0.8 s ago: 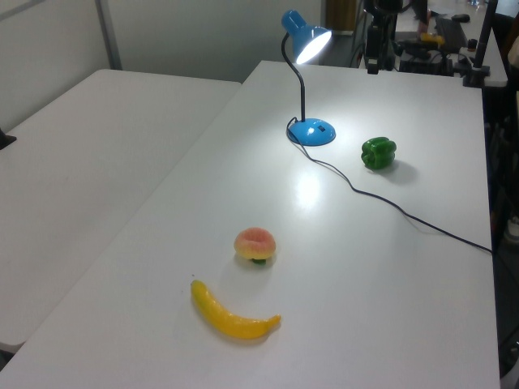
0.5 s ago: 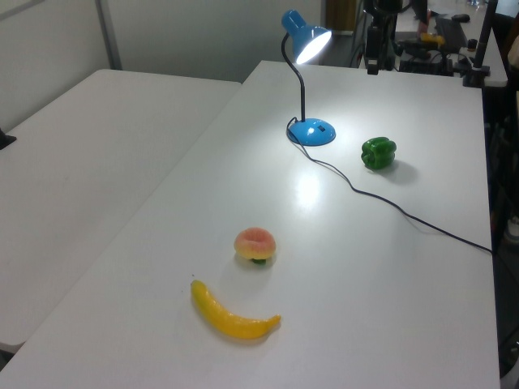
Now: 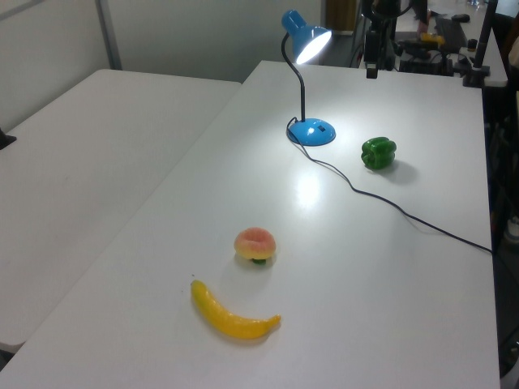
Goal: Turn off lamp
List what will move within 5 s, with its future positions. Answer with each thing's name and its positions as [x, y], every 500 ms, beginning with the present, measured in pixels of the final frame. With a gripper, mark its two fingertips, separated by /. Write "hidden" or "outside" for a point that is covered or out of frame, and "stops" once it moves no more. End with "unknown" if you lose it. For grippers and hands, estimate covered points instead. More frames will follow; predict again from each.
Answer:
gripper: [379, 59]/[371, 77] [378, 62]/[370, 80] [375, 72]/[372, 80] [374, 76]/[374, 76] [371, 82]/[371, 82] [358, 103]/[358, 103] [353, 112]/[353, 112] [339, 124]/[338, 124] [328, 126]/[328, 126] [323, 126]/[323, 126] [323, 125]/[323, 126]

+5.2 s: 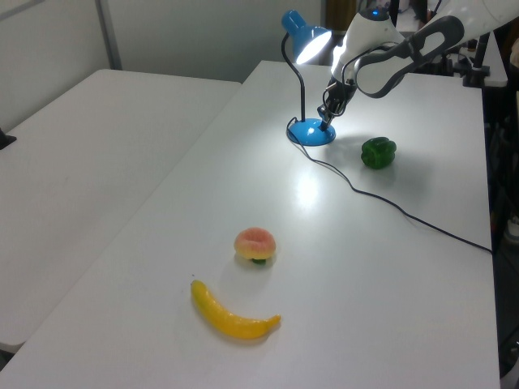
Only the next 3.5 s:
gripper: [323, 126]/[323, 126] [324, 128]/[324, 128] [335, 138]/[335, 138] [336, 125]/[336, 125] [348, 110]/[348, 110] [372, 93]/[372, 93] [374, 74]/[370, 85] [379, 58]/[372, 75]

